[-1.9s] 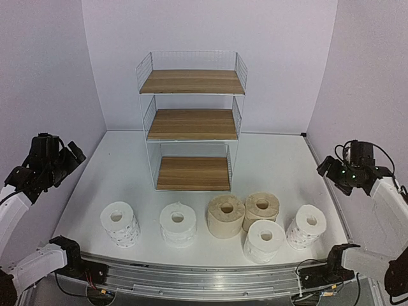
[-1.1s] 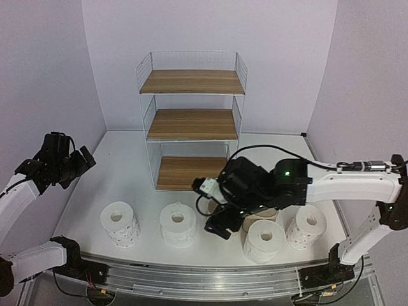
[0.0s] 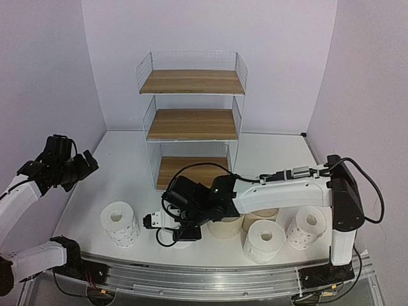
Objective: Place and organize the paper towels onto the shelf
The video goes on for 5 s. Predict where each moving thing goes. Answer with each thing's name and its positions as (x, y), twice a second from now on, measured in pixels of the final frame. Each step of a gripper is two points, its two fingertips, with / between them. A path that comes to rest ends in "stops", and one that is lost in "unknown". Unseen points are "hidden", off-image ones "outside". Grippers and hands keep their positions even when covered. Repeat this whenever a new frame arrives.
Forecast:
plain white paper roll: (178, 225) (176, 225) (175, 221) (188, 197) (193, 177) (200, 168) (206, 168) (209, 167) stops
robot's right gripper: (175, 238)/(174, 221) (175, 233)/(174, 219) (175, 227)/(174, 220) (191, 199)/(191, 192) (194, 182)/(194, 175) (201, 171)/(202, 165) (206, 173)/(207, 167) (208, 172)/(210, 161) (209, 172)/(215, 152) (205, 196)/(218, 175) (269, 218)/(288, 215)

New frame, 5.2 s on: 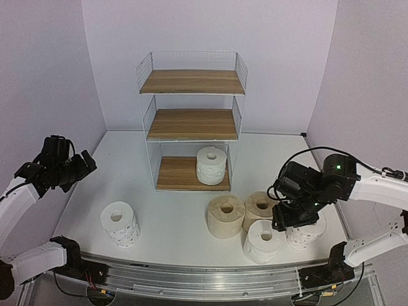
plain white paper roll: (264, 242) (264, 242) (259, 240) (257, 239) (248, 236) (189, 202) (181, 183) (177, 177) (173, 170) (174, 168) (177, 168)
robot's right gripper: (273, 225)/(293, 222) (273, 233)/(291, 230) (266, 231)/(284, 229) (265, 232)/(279, 231) (259, 226)/(266, 226) (199, 191)/(206, 190) (188, 176)/(195, 174) (184, 170)/(190, 168) (182, 166)/(188, 165) stops

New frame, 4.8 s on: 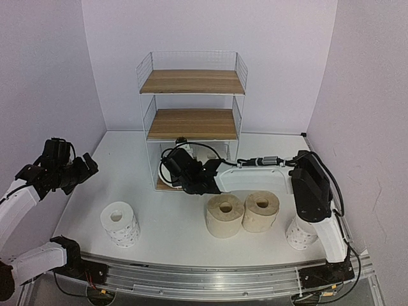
robot's left gripper: (76, 180)/(96, 165) (76, 180)/(96, 165) (76, 180)/(96, 165) (76, 180)/(96, 165) (77, 181)/(96, 165) (78, 181)/(97, 166) (78, 181)/(97, 166) (78, 181)/(97, 166) (80, 182)/(99, 166) (105, 184)/(124, 170) (117, 184)/(136, 171)
robot's right gripper: (181, 167)/(190, 166) (179, 167)/(192, 165) (178, 168)/(196, 165) (179, 178)/(203, 173) (180, 176)/(203, 171) (174, 171)/(196, 166) (166, 173)/(188, 166) (165, 175)/(186, 167) (180, 175)/(204, 169) (241, 188)/(267, 188) (306, 199)/(331, 207)

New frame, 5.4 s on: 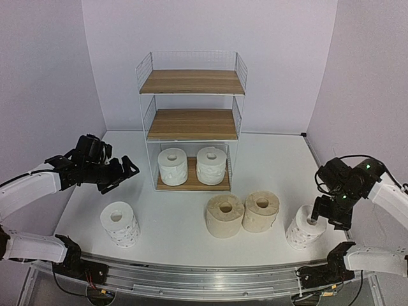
patterned white paper roll: (306, 227) (306, 227) (304, 219) (286, 203) (262, 196) (258, 195) (254, 194) (255, 194) (256, 192) (249, 191) (226, 165)
robot's left gripper: (119, 183)/(138, 171) (135, 178)/(155, 171) (143, 169)/(160, 165) (181, 182)/(197, 194) (235, 187)/(252, 210) (235, 184)/(253, 208) (236, 182)/(253, 207) (242, 188)/(254, 205) (242, 187)/(254, 203) (235, 190)/(248, 205) (212, 163)/(228, 178)
robot's right gripper: (313, 220)/(334, 227) (313, 223)/(329, 229) (317, 223)/(323, 225) (304, 190)/(309, 193) (274, 189)/(279, 192) (266, 186)/(272, 189) (265, 185)/(271, 188) (267, 186)/(273, 189) (266, 182)/(275, 186) (260, 158)/(277, 168) (282, 142)/(307, 157)

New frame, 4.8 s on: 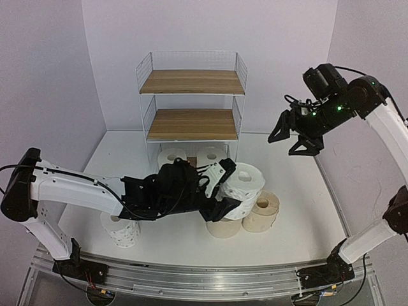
patterned white paper roll: (241, 191) (209, 134) (204, 121) (205, 122) (213, 118) (221, 117) (224, 116) (225, 114) (226, 114) (222, 115) (220, 115)
robot's left gripper: (225, 186)/(238, 201) (193, 134)/(210, 144) (188, 120)/(205, 128) (190, 122)/(207, 129) (198, 118)/(214, 125) (207, 116)/(223, 123) (209, 114)/(225, 121) (210, 113)/(226, 120) (207, 111)/(229, 120) (203, 114)/(226, 123) (200, 115)/(223, 123)
robot's right gripper: (270, 140)/(289, 152) (294, 152)/(320, 166) (299, 152)/(325, 166) (299, 153)/(325, 167) (302, 152)/(328, 167) (304, 153)/(329, 167) (305, 153)/(330, 167) stops

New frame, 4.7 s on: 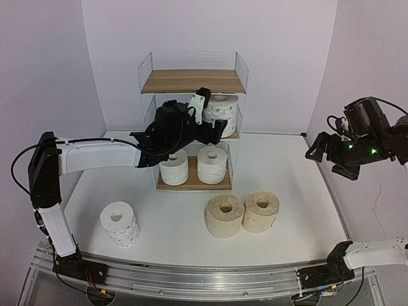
robot's left gripper: (201, 114)/(225, 123) (199, 116)/(223, 124) (197, 115)/(220, 122) (198, 114)/(219, 120) (204, 113)/(220, 118) (206, 111)/(223, 116) (204, 112)/(222, 118) (194, 116)/(218, 123) (181, 141)/(208, 145) (112, 204)/(140, 193) (91, 219)/(112, 206)
robot's right gripper: (307, 155)/(332, 168) (306, 155)/(331, 169) (306, 156)/(331, 169) (307, 156)/(332, 170) (308, 156)/(333, 169) (309, 156)/(334, 169) (310, 156)/(335, 168) (312, 156)/(336, 169) (305, 163)/(330, 175) (296, 177)/(321, 187) (294, 180)/(318, 190)

